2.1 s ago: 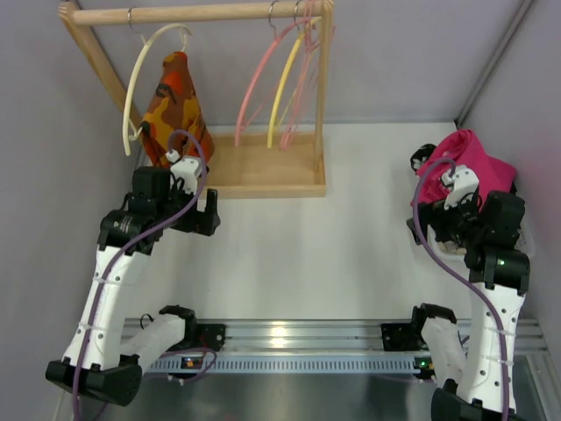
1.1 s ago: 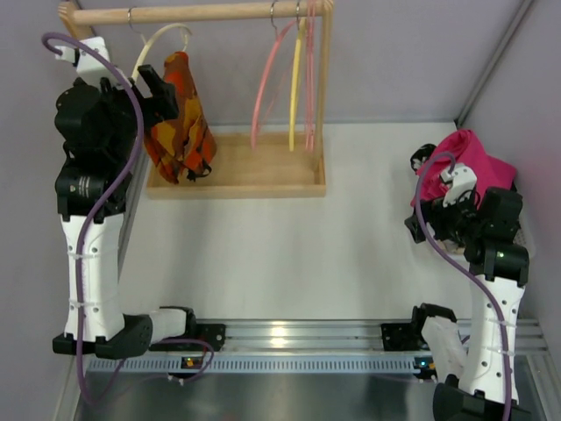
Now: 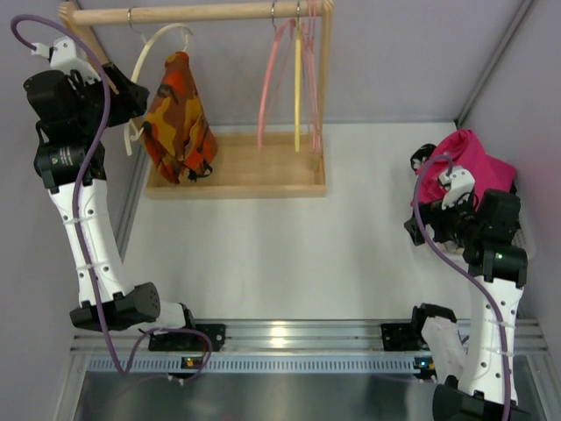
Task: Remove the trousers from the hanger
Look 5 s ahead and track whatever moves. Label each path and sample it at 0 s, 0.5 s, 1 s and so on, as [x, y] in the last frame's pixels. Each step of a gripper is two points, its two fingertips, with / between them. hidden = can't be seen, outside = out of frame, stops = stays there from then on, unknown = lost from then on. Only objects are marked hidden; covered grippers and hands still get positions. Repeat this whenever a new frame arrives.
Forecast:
orange camouflage trousers: [179, 124] [178, 121] [177, 122] [176, 120] [176, 121] [182, 125] [188, 123] [199, 122] [197, 154] [206, 168] [196, 157]
cream hanger: [151, 79] [162, 84] [167, 84] [166, 83] [164, 83] [165, 85] [169, 83] [180, 88] [182, 130] [183, 142] [175, 129]
robot's left gripper: [121, 97]/[145, 92] [155, 103]/[168, 97] [166, 93]/[173, 85] [170, 80]/[173, 73] [176, 79]/[177, 73] [181, 75]/[181, 73] [183, 61]/[183, 60] [198, 74]/[198, 73] [203, 128]/[203, 127] [201, 133]/[201, 132] [193, 118]/[192, 118]
robot's right gripper: [406, 224]/[438, 215] [406, 225]/[437, 216] [406, 225]/[437, 216] [405, 225]/[437, 217] [404, 224]/[435, 217] [404, 223]/[435, 216] [404, 223]/[435, 216] [405, 217]/[436, 209] [406, 180]/[438, 167] [332, 190]/[358, 161] [254, 216]/[274, 184]

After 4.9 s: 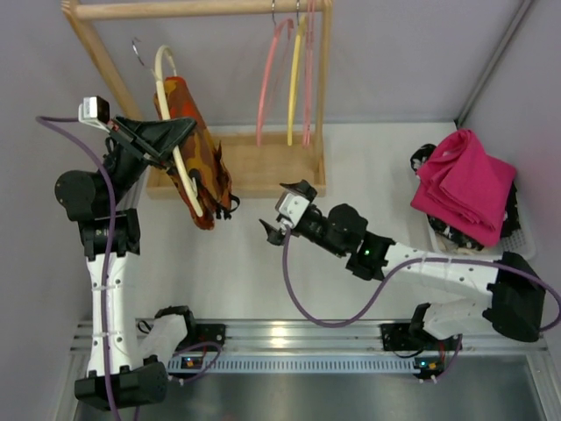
orange camouflage trousers: [195, 156] [201, 159] [196, 160] [193, 161] [193, 163] [195, 161] [198, 161] [203, 158] [208, 165] [215, 190] [215, 180]
cream hanger: [174, 129] [176, 130] [175, 130] [175, 130] [175, 131] [175, 130] [175, 129] [175, 129] [179, 138] [190, 162] [192, 169]
robot's left gripper: [194, 119]/[193, 118] [193, 117]/[192, 116] [193, 117]/[192, 116] [193, 117]/[192, 116] [193, 116]/[192, 115] [192, 115]/[191, 114] [192, 115]/[191, 114] [191, 114]/[190, 113] [198, 124]/[197, 123] [208, 156]/[207, 155] [208, 161]/[207, 160]
robot's right gripper: [261, 218]/[280, 186] [229, 206]/[250, 174] [217, 210]/[235, 178] [207, 204]/[226, 172] [205, 217]/[223, 184] [203, 197]/[225, 167] [200, 178]/[224, 152] [204, 150]/[213, 141] [209, 151]/[209, 150] [210, 156]/[211, 155] [213, 139]/[213, 138]

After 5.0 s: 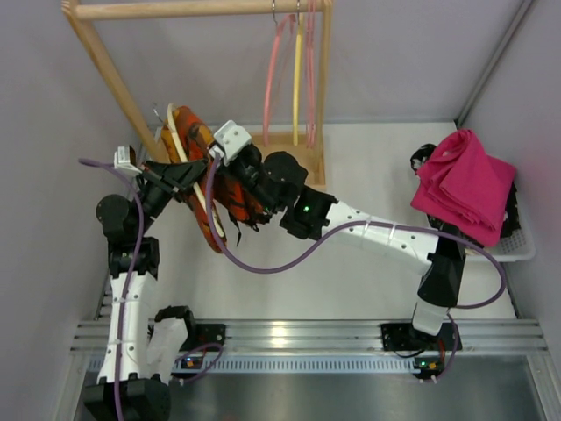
orange camouflage trousers: [215, 179] [220, 167] [248, 99] [327, 79] [442, 122] [520, 206] [501, 234] [482, 198] [473, 193] [468, 190] [465, 190]
cream hanger: [192, 169] [188, 172] [192, 193] [195, 202] [195, 200] [195, 198] [194, 195] [191, 186] [190, 167] [211, 150] [231, 121]
robot's left gripper: [208, 162]/[208, 161] [207, 167]/[207, 166] [212, 189]/[212, 187] [212, 190]/[212, 189] [211, 188]/[212, 187] [211, 186]/[212, 185] [211, 183]/[211, 182] [210, 179]/[210, 178] [213, 171]/[213, 171] [232, 159]/[233, 159] [255, 119]/[256, 119]
robot's right gripper: [212, 136]/[213, 136] [215, 115]/[216, 115] [266, 15]/[267, 15] [374, 3]/[375, 3] [501, 69]/[502, 69] outside outside [529, 152]/[529, 153] [487, 146]/[492, 147] [473, 140]/[510, 148] [471, 149]/[513, 157]

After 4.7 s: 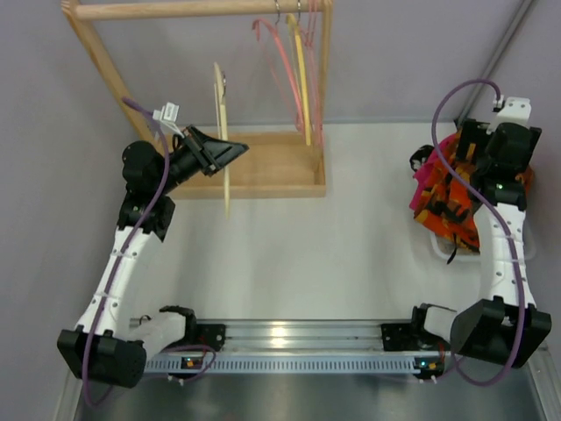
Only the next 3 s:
cream hanger: [223, 139] [239, 107] [253, 80] [258, 76] [263, 78] [256, 76] [245, 72]
robot's left gripper: [246, 147]/[246, 147] [260, 92]/[261, 92] [274, 76]/[275, 75] [278, 70]/[278, 70] [276, 75]/[283, 70] [246, 95]/[261, 86] [183, 146]/[204, 137]
robot's right gripper: [473, 143]/[513, 151] [479, 134]/[523, 145] [478, 134]/[520, 148] [475, 138]/[517, 152] [473, 141]/[515, 154] [475, 144]/[518, 156] [449, 161]/[490, 164]

